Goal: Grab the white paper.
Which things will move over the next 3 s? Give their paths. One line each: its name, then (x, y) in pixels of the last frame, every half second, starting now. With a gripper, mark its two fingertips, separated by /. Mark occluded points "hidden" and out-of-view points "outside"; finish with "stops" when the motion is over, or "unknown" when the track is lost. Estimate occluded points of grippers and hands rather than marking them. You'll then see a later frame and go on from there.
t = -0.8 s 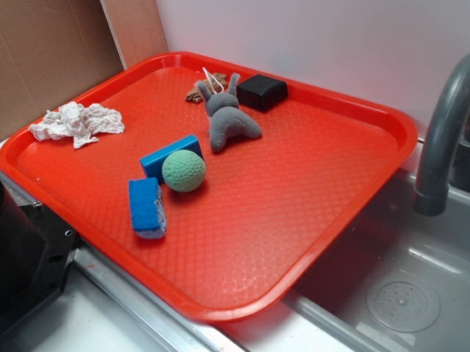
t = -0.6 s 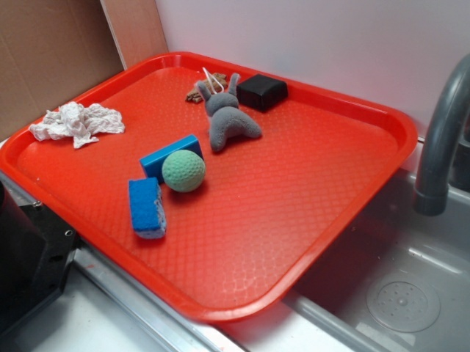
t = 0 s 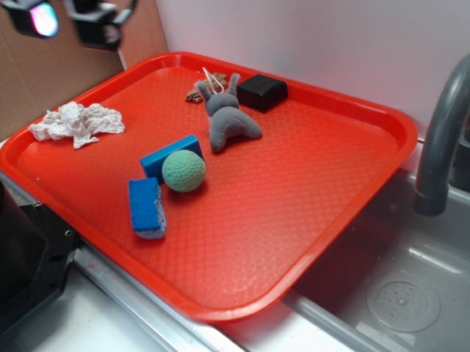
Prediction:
crumpled white paper: (77, 123) (77, 123) (77, 123) (83, 123) (75, 102) (84, 59) (98, 23)
robot's right gripper: (43, 41)/(96, 53) (30, 71)/(86, 58) (28, 111)/(75, 87) (70, 137)/(111, 116) (74, 121)/(94, 111) (78, 48)/(97, 43) (102, 15)/(119, 16)

